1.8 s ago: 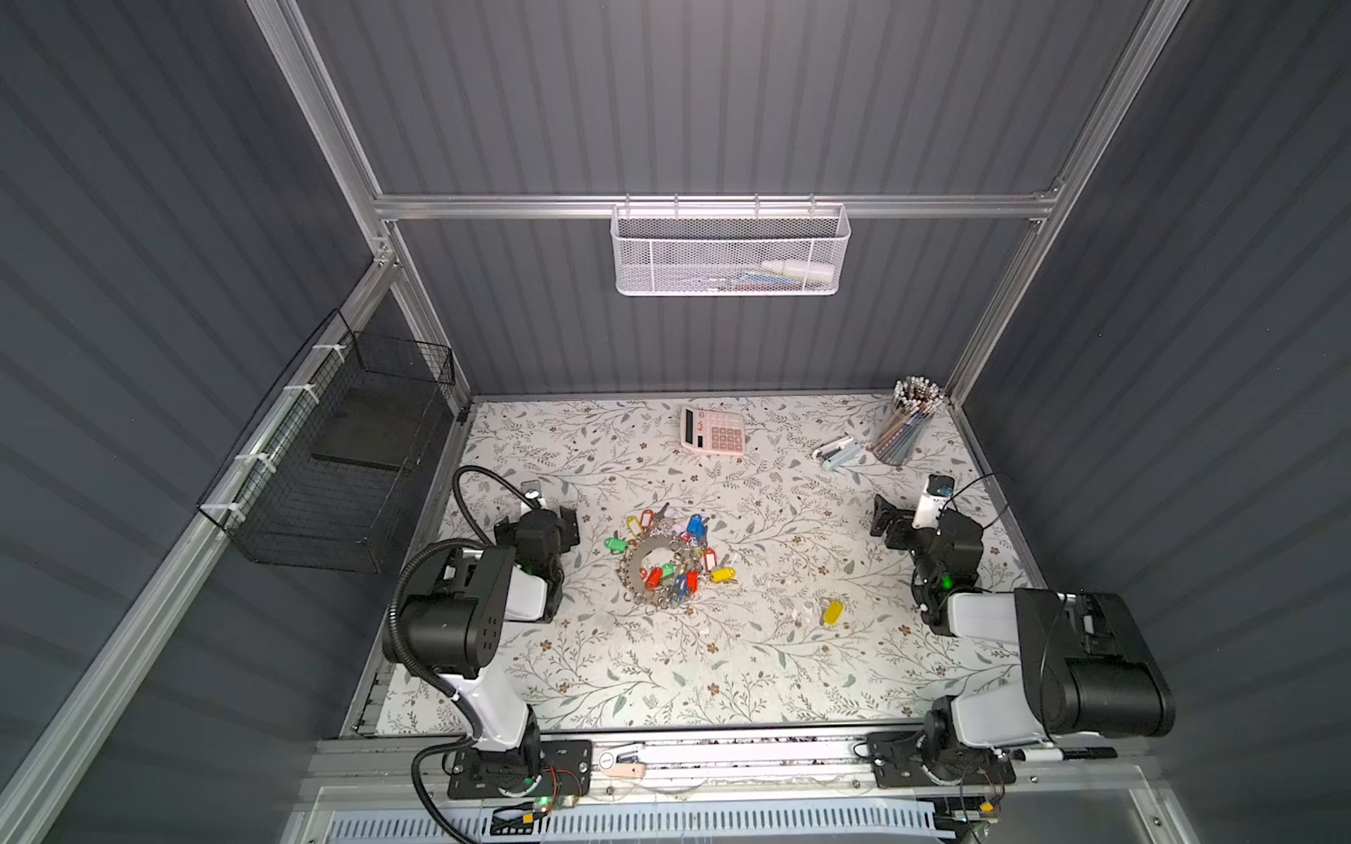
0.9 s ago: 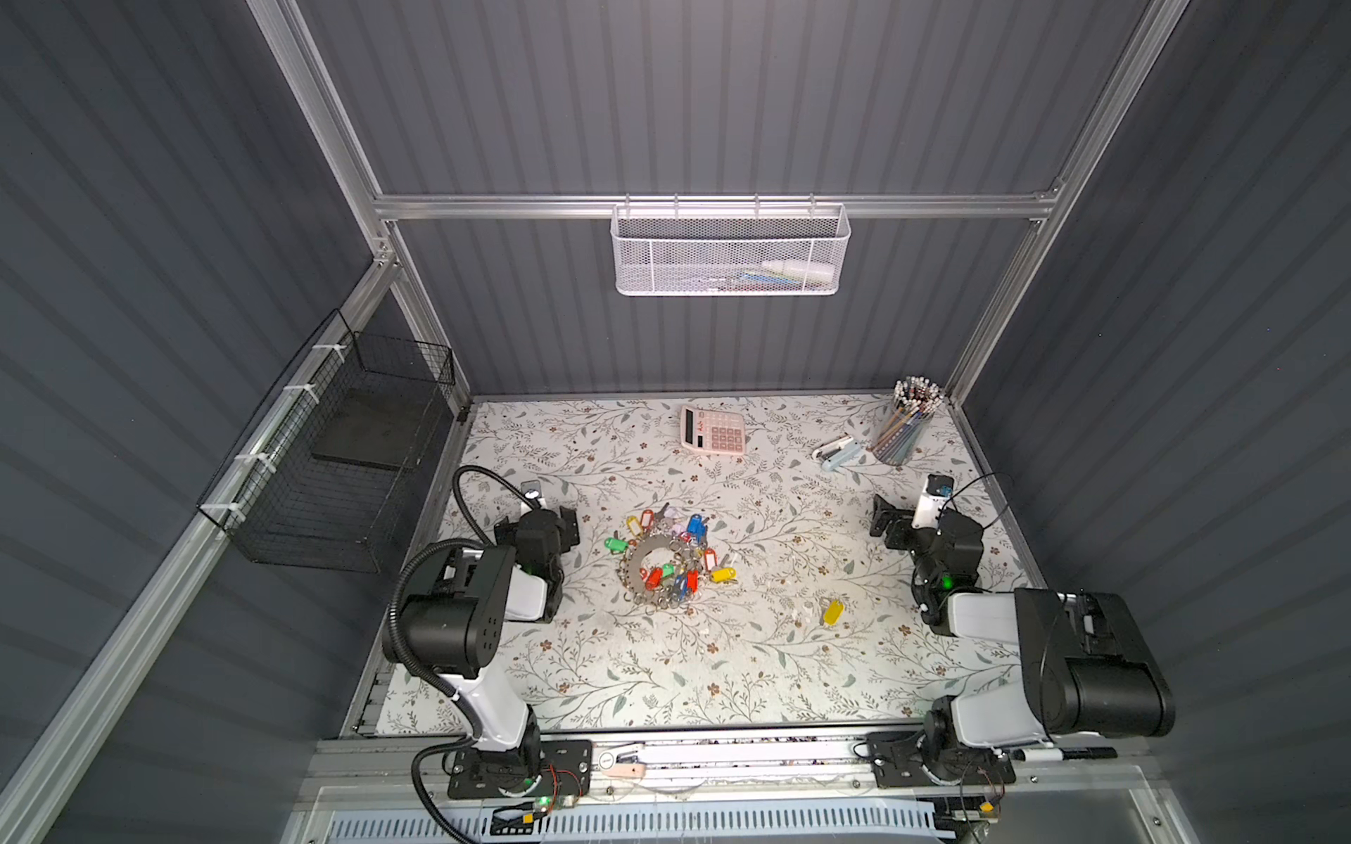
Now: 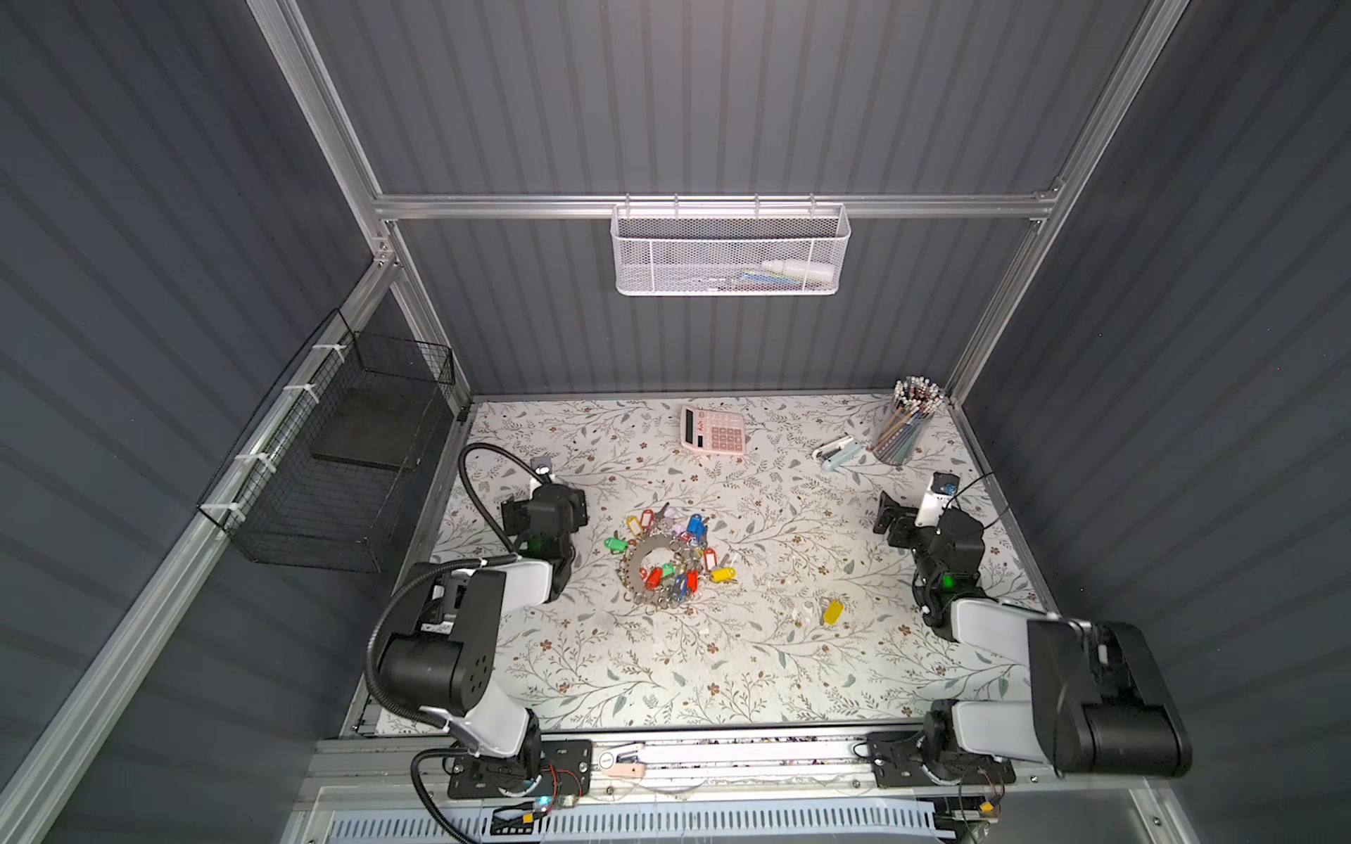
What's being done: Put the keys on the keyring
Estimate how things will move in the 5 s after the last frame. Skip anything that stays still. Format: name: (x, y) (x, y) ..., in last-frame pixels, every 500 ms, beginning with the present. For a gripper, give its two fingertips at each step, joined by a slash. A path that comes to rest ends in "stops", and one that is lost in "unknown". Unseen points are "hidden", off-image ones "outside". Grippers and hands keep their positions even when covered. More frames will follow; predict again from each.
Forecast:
robot's left gripper: (514, 500)/(565, 492) (558, 517)/(608, 507) (640, 590)/(675, 605) (632, 601)/(661, 615) (636, 605)/(661, 617) (647, 604)/(658, 610) (645, 604)/(652, 607) (646, 607)/(651, 609) (646, 607)/(648, 608) (649, 601)/(650, 602) (661, 575)/(663, 575)
robot's right gripper: (885, 493)/(936, 500) (928, 466)/(968, 499) (848, 512)/(891, 532) (846, 530)/(890, 546) (842, 532)/(885, 548) (841, 530)/(884, 546) (839, 530)/(881, 546) (838, 530)/(880, 547) (837, 531)/(879, 548) (834, 530)/(876, 548) (824, 514)/(866, 529)

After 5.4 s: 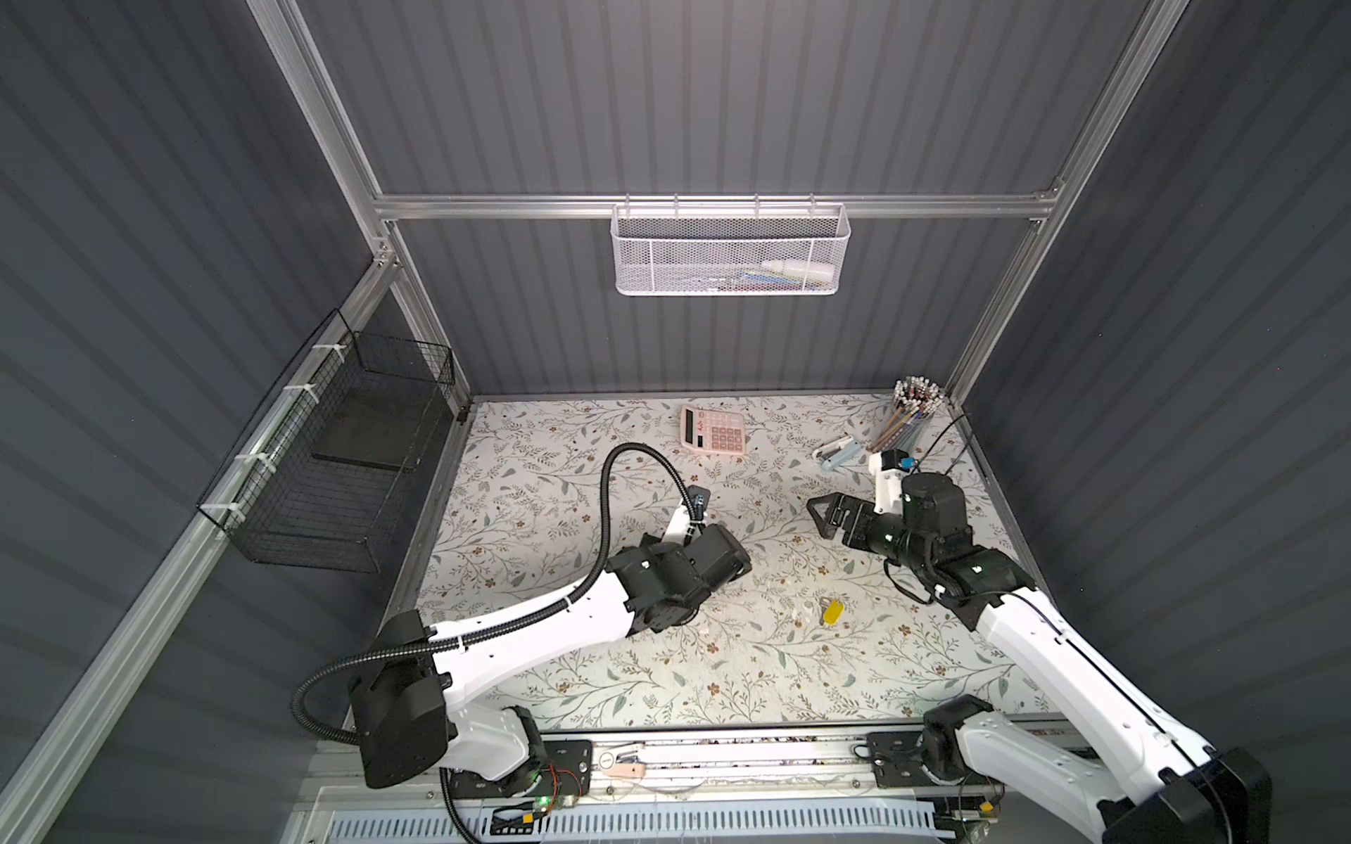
large keyring with colorful tagged keys: hidden hidden (703, 532) (729, 539) (756, 547) (767, 536) (765, 519) (747, 521) (752, 527) stops
robot's left gripper: (669, 540)/(670, 540) (677, 513)/(678, 513) (700, 504)/(702, 504) (719, 502)/(720, 503) (742, 504)/(743, 505) (750, 485)/(751, 486) stops
robot's right gripper: (810, 502)/(850, 513) (805, 477)/(841, 488) (816, 466)/(852, 476) (816, 447)/(847, 454) (805, 459)/(830, 459) (795, 470)/(808, 465) (781, 469)/(786, 463) (765, 466)/(768, 461) (759, 475)/(762, 469) stops

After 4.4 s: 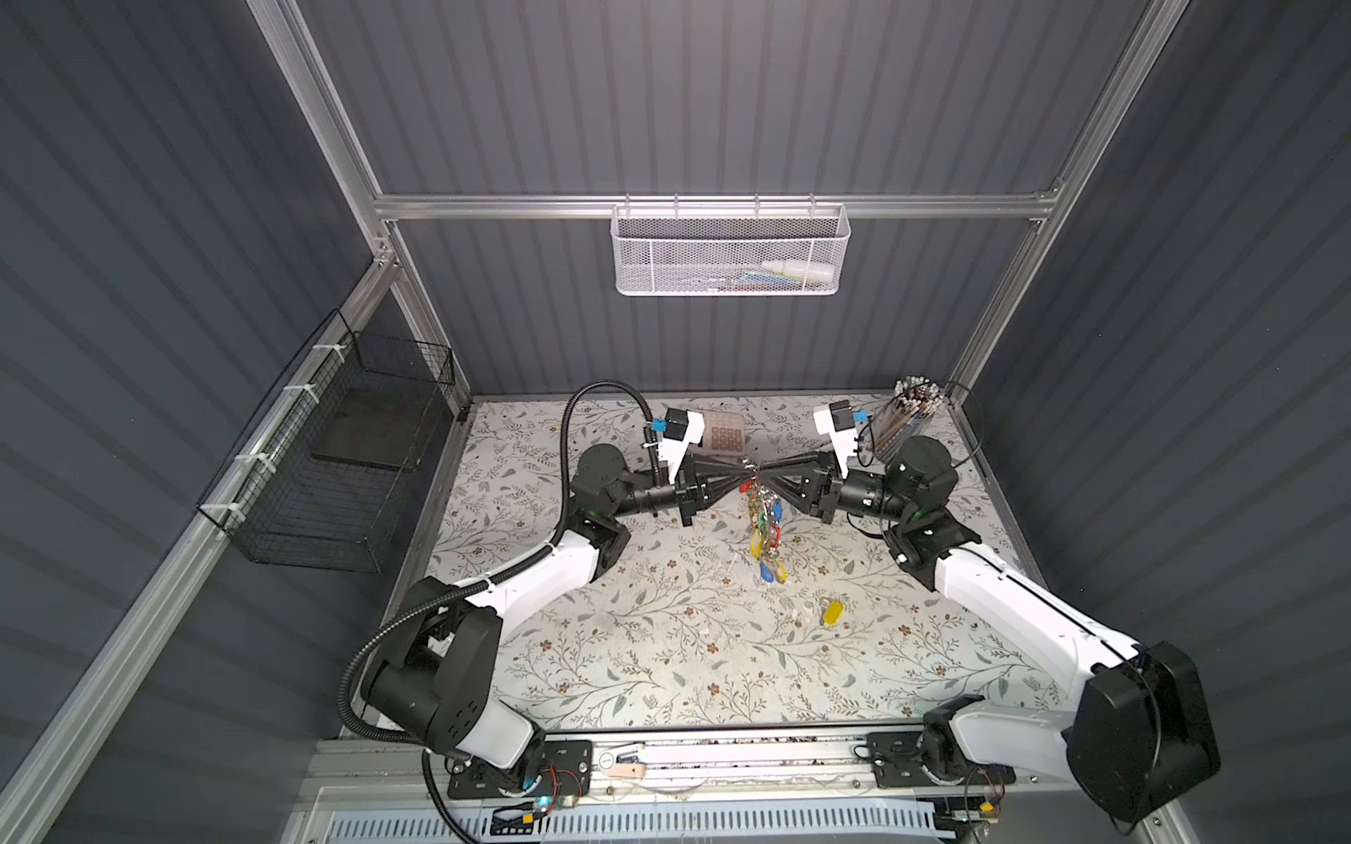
robot's left gripper: (748, 471)/(748, 472) (748, 474)/(749, 475) (750, 477)/(750, 478) (750, 477)/(750, 478) (735, 469)/(740, 479) (732, 465)/(737, 487) (738, 474)/(741, 492) (745, 480)/(746, 496) stops

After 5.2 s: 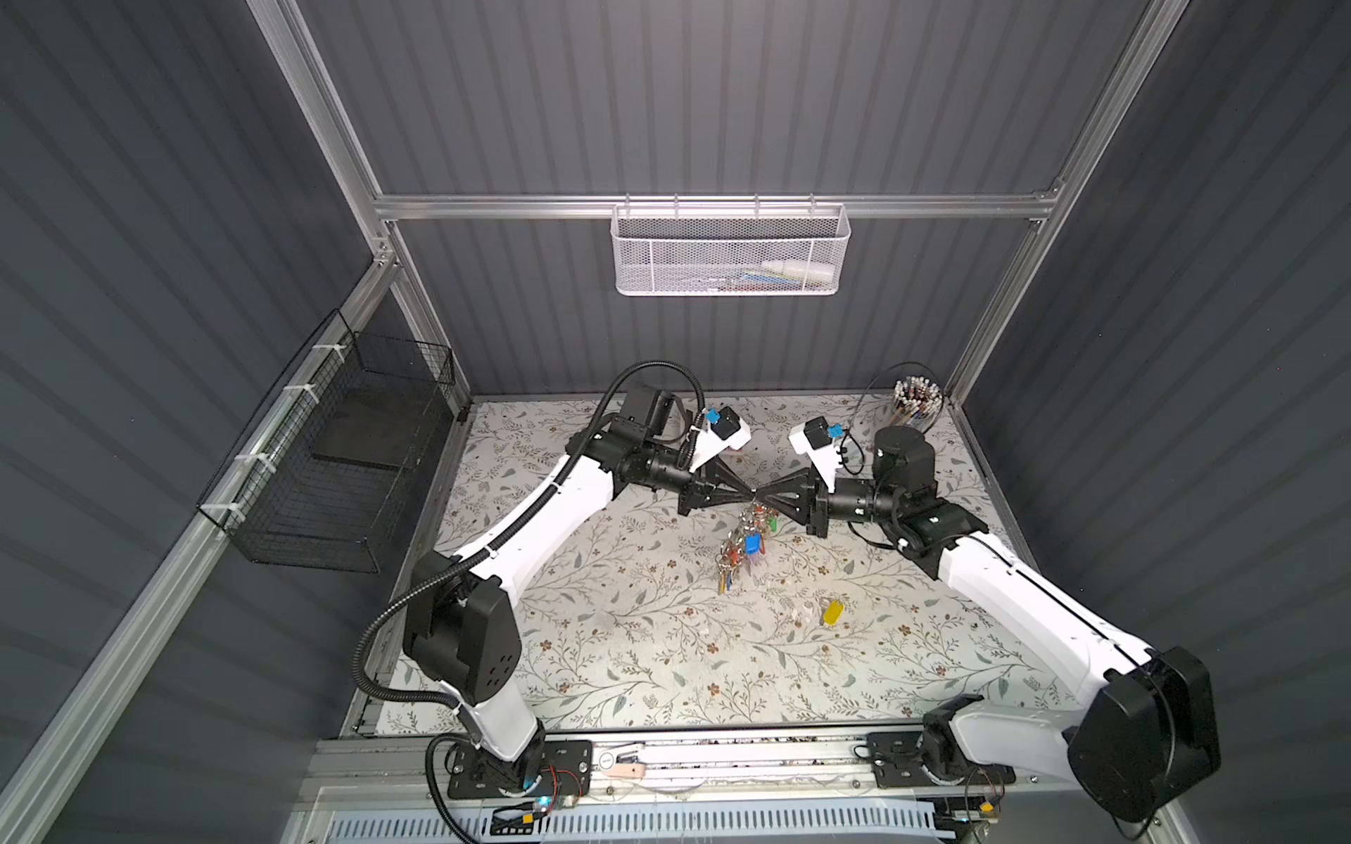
robot's left gripper: (753, 497)/(753, 497) (749, 502)/(749, 502) (757, 492)/(758, 492) (756, 481)/(757, 482) (761, 484)/(761, 485) (762, 487)/(762, 487) (729, 473)/(743, 500) (740, 474)/(749, 500) (749, 480)/(754, 501) (755, 489)/(757, 500) (759, 496)/(759, 497)
robot's right gripper: (757, 494)/(758, 491) (779, 487)/(784, 472) (776, 491)/(781, 477) (771, 489)/(773, 482) (766, 488)/(767, 484) (766, 486)/(766, 486) (765, 485)/(765, 485) (765, 495)/(765, 495) stops

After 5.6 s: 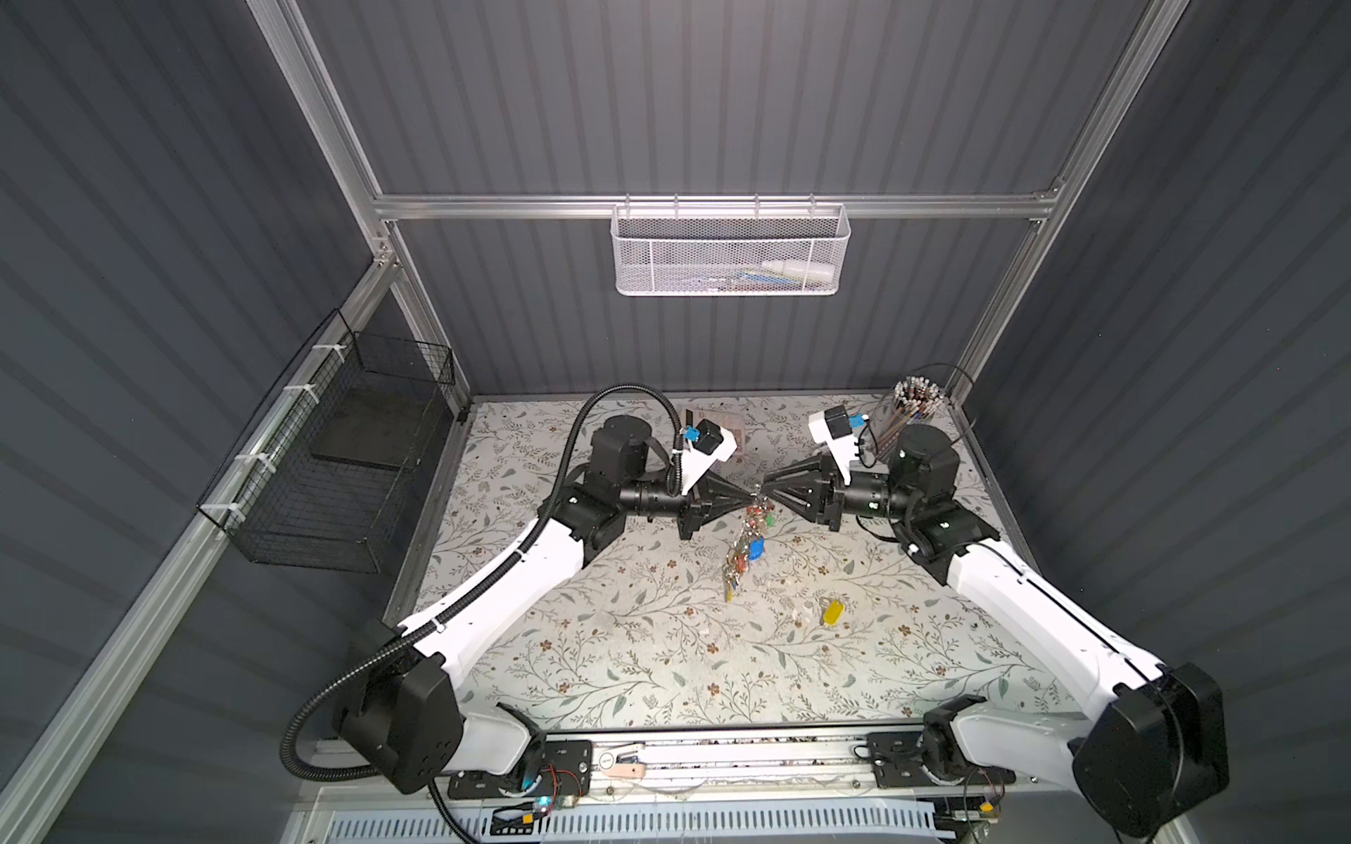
large keyring with colorful tagged keys: (747, 544) (741, 548) (735, 551) (727, 558) (730, 558) (723, 558) (709, 574) (711, 578) stops
robot's left gripper: (752, 500)/(753, 501) (743, 502)/(744, 503) (730, 504)/(730, 505) (722, 511)/(722, 512) (727, 512)/(728, 513) (720, 513)/(720, 513) (705, 531)/(706, 532) (706, 539)/(707, 540) stops
robot's right gripper: (763, 488)/(765, 479) (777, 474)/(783, 466) (786, 478)/(796, 472) (779, 481)/(792, 476) (776, 484)/(792, 479) (818, 520)/(841, 526) (840, 590)/(862, 608) (837, 588)/(850, 605) (835, 586)/(843, 598) stops

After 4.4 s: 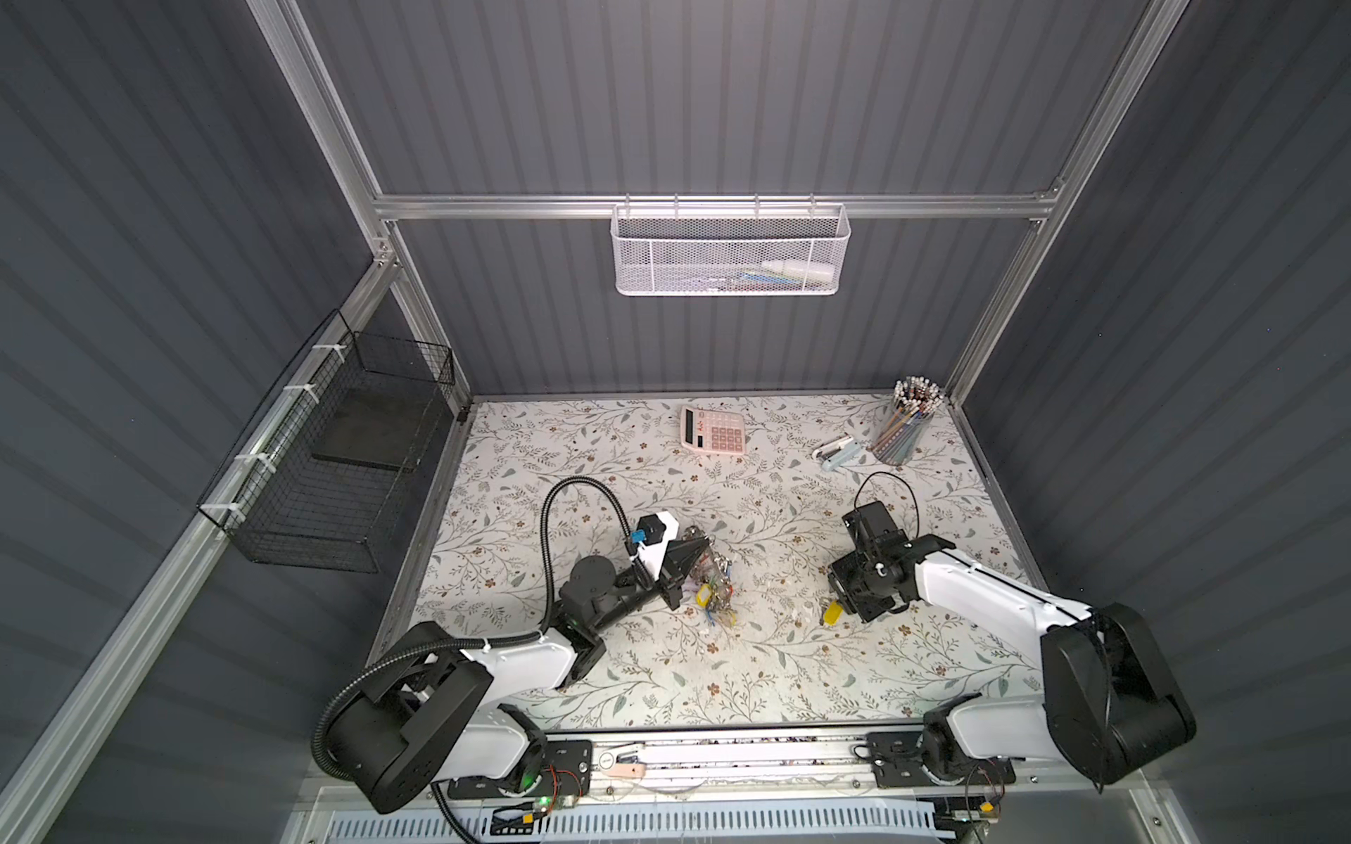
robot's right gripper: (832, 588)/(837, 598) (833, 590)/(836, 598) (831, 589)/(837, 600) (830, 562)/(843, 582) (825, 562)/(838, 577) (825, 574)/(837, 589) (824, 573)/(837, 587) (827, 579)/(842, 592) (842, 573)/(856, 592) (835, 578)/(843, 594) (831, 583)/(836, 593)

